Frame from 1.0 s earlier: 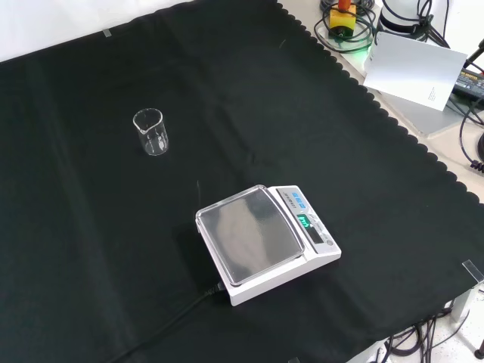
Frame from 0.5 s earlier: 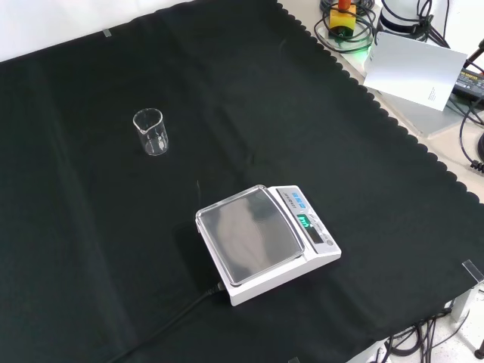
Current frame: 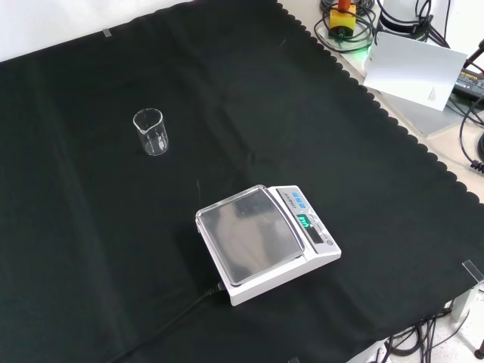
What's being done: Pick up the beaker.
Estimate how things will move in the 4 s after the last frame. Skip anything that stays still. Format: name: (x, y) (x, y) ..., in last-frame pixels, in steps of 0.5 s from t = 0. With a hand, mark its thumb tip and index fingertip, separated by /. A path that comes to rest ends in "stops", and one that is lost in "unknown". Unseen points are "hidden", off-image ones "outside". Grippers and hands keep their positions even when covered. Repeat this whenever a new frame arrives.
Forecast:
white five-fingered robot hand: outside (245, 17)/(175, 0) (209, 67)/(135, 42) (181, 98)/(111, 76) (171, 114)/(106, 96) (171, 125)/(108, 109) (167, 135)/(105, 120) (167, 141)/(111, 130) (168, 144)/(115, 136)

